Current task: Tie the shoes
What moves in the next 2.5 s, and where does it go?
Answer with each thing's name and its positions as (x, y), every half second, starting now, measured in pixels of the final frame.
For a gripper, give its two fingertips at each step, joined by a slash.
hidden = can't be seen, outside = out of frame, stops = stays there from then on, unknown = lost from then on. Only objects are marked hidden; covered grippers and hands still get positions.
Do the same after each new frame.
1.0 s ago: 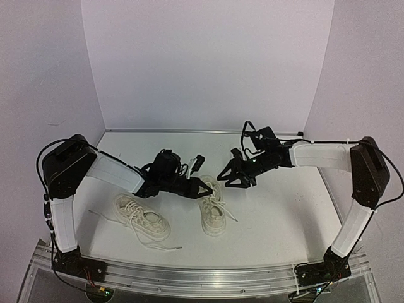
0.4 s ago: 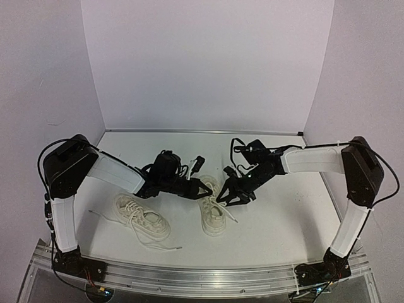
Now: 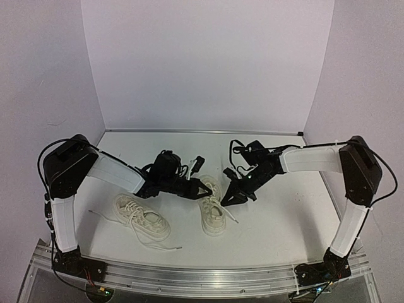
left gripper: (212, 191)/(211, 194) (208, 190)/(207, 193) (205, 191)/(204, 194) (204, 192)/(203, 194) (200, 163)/(199, 166) (172, 175)/(170, 177)
right gripper: (221, 204)/(223, 206) (227, 209)/(229, 211) (228, 211)/(230, 213) (229, 211)/(230, 213) (219, 181)/(234, 187) (234, 184)/(251, 191)

